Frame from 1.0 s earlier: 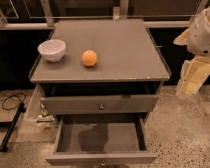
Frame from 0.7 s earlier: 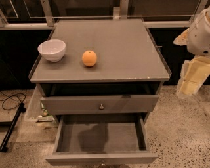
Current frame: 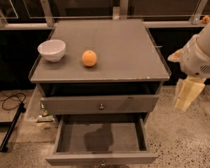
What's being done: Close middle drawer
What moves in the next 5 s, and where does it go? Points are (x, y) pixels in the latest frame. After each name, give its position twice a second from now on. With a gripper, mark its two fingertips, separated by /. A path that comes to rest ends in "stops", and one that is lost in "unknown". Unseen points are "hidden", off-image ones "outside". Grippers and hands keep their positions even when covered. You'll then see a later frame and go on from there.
robot gripper: (168, 59)/(178, 110) (165, 84)/(173, 130) (160, 109)/(163, 134) (156, 126)/(156, 134) (154, 129)/(154, 135) (151, 134)/(151, 137) (144, 142)/(144, 144) (142, 142)/(142, 144) (142, 141)/(143, 143) (139, 147)/(139, 150) (134, 155)/(134, 157)

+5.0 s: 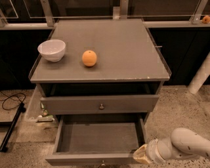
grey wooden drawer: (101, 137) (101, 137) (101, 137) (101, 137) (101, 136) (101, 136) (101, 136) (101, 131) (101, 119) (101, 113) (101, 107)
robot gripper: (134, 155)/(134, 157) (131, 158)/(132, 160) (129, 161)/(129, 163) (127, 162)/(127, 164) (126, 159)/(127, 161) (126, 159)/(126, 161) (126, 159)/(126, 161) (127, 151)/(123, 166) (129, 137)/(121, 163) (125, 132)/(123, 140) (125, 127)/(125, 128)

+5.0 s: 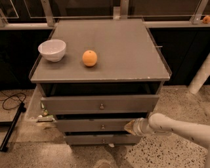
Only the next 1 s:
robot gripper: (125, 127)/(125, 128) (126, 124)/(123, 136) (127, 124)/(122, 145)

